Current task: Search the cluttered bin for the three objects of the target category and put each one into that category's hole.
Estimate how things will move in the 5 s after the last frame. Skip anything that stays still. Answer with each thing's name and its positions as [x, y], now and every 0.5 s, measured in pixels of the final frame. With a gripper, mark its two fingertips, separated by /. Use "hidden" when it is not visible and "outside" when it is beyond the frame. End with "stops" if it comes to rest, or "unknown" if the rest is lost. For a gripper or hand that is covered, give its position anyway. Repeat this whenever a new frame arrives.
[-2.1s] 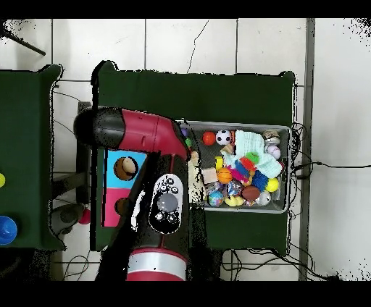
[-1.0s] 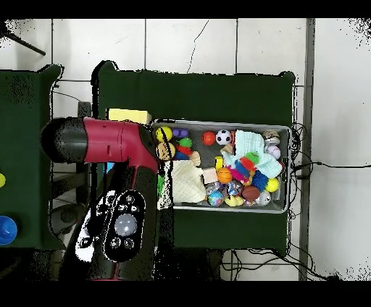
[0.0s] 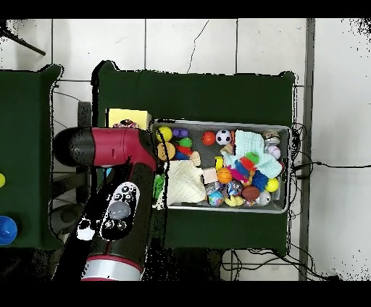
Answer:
robot gripper: [110, 142]/[112, 155] [109, 142]/[113, 151] [108, 140]/[113, 145] [109, 137]/[113, 140] [112, 134]/[116, 137] [113, 134]/[117, 137] [113, 134]/[117, 137] [113, 134]/[117, 137] [113, 134]/[117, 137] [114, 133]/[118, 136] [117, 131]/[121, 134]

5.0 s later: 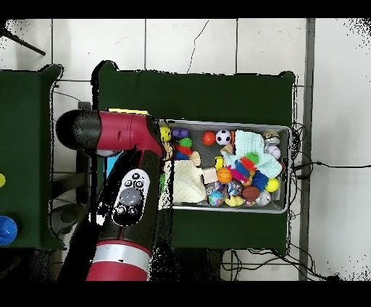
robot gripper: [117, 131]/[121, 134] [119, 129]/[123, 132] [122, 129]/[126, 132] [124, 129]/[128, 132] [125, 127]/[129, 130] [133, 119]/[137, 122] [157, 112]/[161, 115] [194, 114]/[198, 116] [212, 115]/[216, 118] [223, 116]/[227, 119] [233, 116]/[237, 119]

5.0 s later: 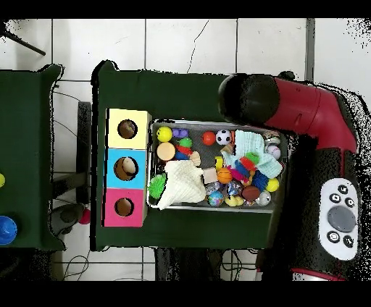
robot gripper: [233, 116]/[237, 119] [236, 116]/[239, 120] [233, 117]/[234, 122] [230, 119]/[231, 123] [230, 122]/[231, 126] [231, 125]/[232, 129] [231, 127]/[232, 132] [231, 130]/[232, 135] [233, 135]/[234, 140] [237, 140]/[238, 144] [236, 143]/[237, 147]

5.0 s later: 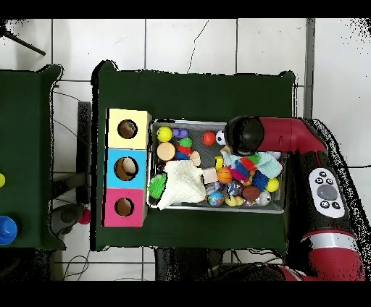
light blue cloth: [253, 153] [253, 153] [253, 153] [253, 153] [252, 153] [245, 153] [233, 152] [214, 153] [190, 155] [175, 155] [173, 156]
red ball: [209, 138] [209, 138] [209, 138] [209, 138] [208, 138] [203, 137] [196, 136] stops
small soccer ball: [223, 137] [223, 137] [223, 137] [223, 137] [222, 137] [218, 138] [211, 137] stops
multicolored fuzzy toy: [243, 167] [243, 167] [243, 167] [243, 167] [243, 167] [240, 167] [235, 166] [224, 167] [204, 166] [189, 166] hidden
orange striped ball: hidden hidden hidden [237, 137] [236, 137] [232, 136] [226, 134] [222, 133] [226, 134] stops
purple spiky toy: hidden hidden hidden hidden hidden hidden [220, 145] [204, 148] [184, 149] [170, 149] [167, 150]
purple bowl: hidden hidden hidden hidden [25, 56] [67, 62] [84, 69] [85, 77] stops
robot gripper: [236, 143]/[237, 148] [236, 147]/[238, 151] [236, 151]/[237, 156] [235, 153]/[237, 158] [235, 153]/[236, 158] [231, 153]/[232, 158] [224, 153]/[226, 158] [209, 154]/[210, 159] [189, 154]/[190, 159] [174, 153]/[175, 158] [170, 155]/[172, 159]

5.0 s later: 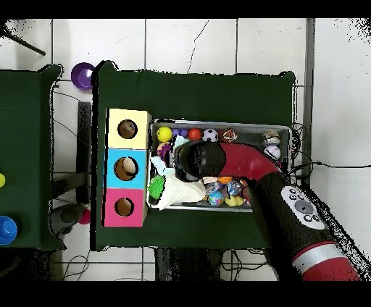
light blue cloth: [173, 156] [185, 146] [192, 143] [191, 145] stops
purple spiky toy: [167, 150] [180, 139] [183, 137] stops
robot gripper: [170, 155]/[172, 159] [184, 152]/[185, 157] [191, 150]/[192, 154] [199, 147]/[201, 151] [211, 146]/[212, 151] [218, 148]/[219, 152] [219, 149]/[221, 153] [218, 149]/[223, 154] [217, 148]/[226, 155] [214, 148]/[229, 156] [213, 148]/[230, 156]

